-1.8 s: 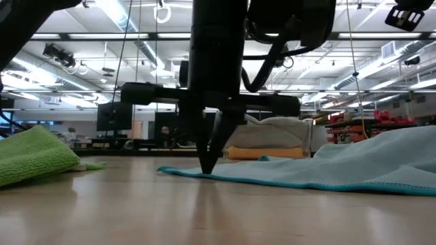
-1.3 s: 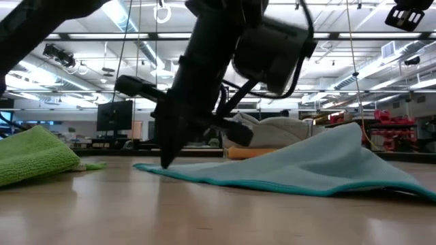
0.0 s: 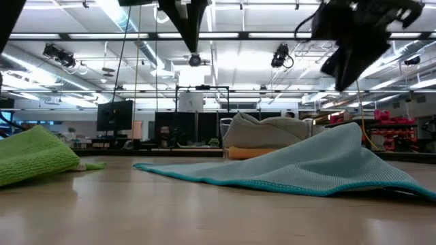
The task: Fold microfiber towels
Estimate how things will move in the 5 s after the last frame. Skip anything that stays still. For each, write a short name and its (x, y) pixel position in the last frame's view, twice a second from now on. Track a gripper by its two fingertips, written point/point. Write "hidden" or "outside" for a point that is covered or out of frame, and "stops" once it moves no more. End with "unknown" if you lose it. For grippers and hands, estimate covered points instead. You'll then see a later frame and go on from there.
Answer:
light blue microfiber towel: (319, 167) (319, 167) (318, 167) (317, 167) (316, 165) (314, 163) (311, 160) (308, 155) (310, 157) (314, 162) (314, 163)
robot's left gripper: (193, 54)/(194, 54) (193, 44)/(197, 43) (198, 6)/(199, 6) (198, 0)/outside (197, 0)/outside outside outside (199, 27)/(200, 27) (188, 113)/(191, 114) (185, 135)/(190, 137) (183, 138)/(184, 138)
robot's right gripper: (343, 86)/(337, 91) (297, 133)/(295, 135) (295, 155)/(292, 156) (299, 166)/(295, 166) (290, 164)/(289, 163) (287, 162)/(287, 162) (280, 131)/(280, 131) (290, 111)/(290, 111) (304, 111)/(304, 111) (318, 100)/(318, 100) (317, 100)/(316, 101)

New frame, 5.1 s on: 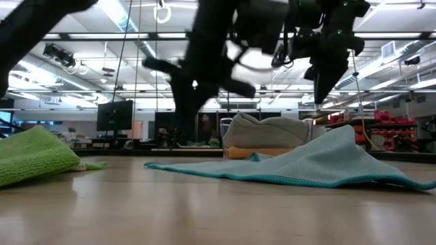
light blue microfiber towel: (314, 163) (314, 163) (314, 163) (314, 163) (314, 163) (314, 163) (315, 162) (314, 162) (314, 162) (314, 150) (321, 132)
robot's left gripper: (181, 130)/(181, 130) (172, 70)/(176, 70) (178, 56)/(181, 56) (181, 56)/(182, 56) (181, 57)/(183, 56) (182, 56)/(186, 56) (183, 56)/(185, 56) (185, 56)/(186, 56) (188, 56)/(192, 55) (194, 63)/(195, 63) (222, 112)/(223, 112)
robot's right gripper: (318, 103)/(317, 104) (338, 133)/(335, 134) (331, 139)/(328, 140) (335, 150)/(332, 150) (333, 150)/(331, 150) (336, 165)/(333, 164) (321, 157)/(320, 156) (309, 154)/(308, 153) (309, 147)/(309, 147) (320, 97)/(320, 97) (326, 54)/(326, 54)

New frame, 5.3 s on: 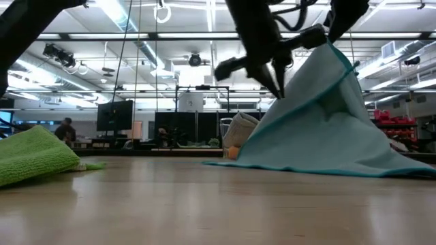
light blue microfiber towel: (322, 128) (321, 128) (320, 128) (318, 128) (315, 127) (311, 126) (308, 123) (304, 121) (298, 120) (290, 119) (286, 119)
robot's left gripper: (278, 100)/(282, 99) (324, 77)/(335, 69) (321, 63)/(335, 51) (312, 70)/(325, 60) (308, 75)/(321, 65) (300, 78)/(311, 71) (307, 67)/(309, 66) (280, 36)/(280, 36) (278, 28)/(278, 28) (278, 22)/(278, 22) (282, 18)/(282, 18)
robot's right gripper: (328, 46)/(328, 46) (319, 47)/(319, 47) (311, 49)/(311, 49) (307, 46)/(307, 46) (299, 48)/(299, 48) (296, 36)/(296, 36) (301, 40)/(301, 40) (308, 43)/(308, 43) (308, 52)/(307, 53) (305, 51)/(301, 56) (296, 62)/(290, 69)

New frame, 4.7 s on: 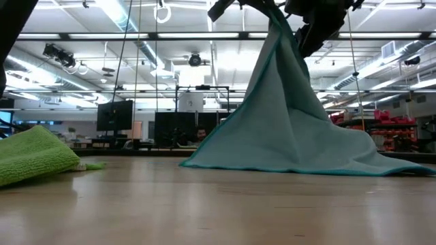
light blue microfiber towel: (287, 119) (284, 118) (278, 114) (272, 110) (272, 109) (273, 108) (280, 105) (287, 101) (286, 103) (281, 107) (278, 106)
robot's left gripper: (278, 21)/(278, 21) (280, 15)/(280, 15) outside outside outside outside outside outside outside stops
robot's right gripper: (303, 52)/(297, 60) (295, 66)/(291, 72) (292, 66)/(286, 72) (291, 67)/(285, 72) (297, 73)/(297, 73) (311, 73)/(310, 73) (327, 72)/(325, 72) (351, 56)/(347, 59) (351, 62)/(345, 66) (358, 70)/(346, 79) (370, 83)/(353, 96)

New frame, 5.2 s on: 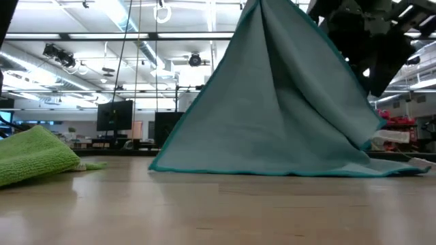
light blue microfiber towel: (276, 105) (275, 105) (274, 102) (271, 91) (270, 74) (271, 63) (261, 74) (255, 82) (259, 84) (264, 91) (276, 106)
robot's left gripper: outside outside outside outside outside outside outside (191, 8)/(191, 8) (190, 7)/(191, 7) (178, 23)/(178, 23) (152, 32)/(152, 32)
robot's right gripper: (373, 95)/(357, 106) (361, 103)/(354, 108) (367, 105)/(366, 105) (353, 54)/(353, 54) (326, 14)/(326, 14) outside (317, 8)/(317, 8) (310, 18)/(310, 18) (314, 16)/(314, 16) (350, 34)/(350, 34) (398, 48)/(398, 48)

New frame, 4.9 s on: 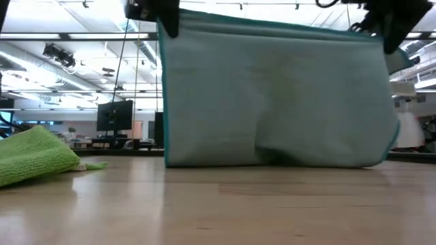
light blue microfiber towel: (275, 104) (281, 112) (281, 124) (269, 138) (264, 149) (268, 159) (272, 163) stops
robot's left gripper: (160, 35)/(161, 35) (140, 10)/(141, 10) (141, 76)/(142, 76) (161, 97)/(161, 97) (163, 121)/(163, 121) (162, 122)/(168, 123) (167, 101)/(178, 95) (179, 133)/(181, 133) (183, 164)/(187, 163) (176, 167)/(178, 168) (167, 167)/(169, 167)
robot's right gripper: (393, 55)/(393, 55) (422, 33)/(422, 33) (373, 74)/(373, 74) (341, 106)/(341, 106) (330, 127)/(330, 127) (333, 129)/(331, 130) (348, 95)/(345, 99) (354, 120)/(353, 121) (353, 131)/(352, 132) (346, 148)/(346, 148) (369, 173)/(369, 173)

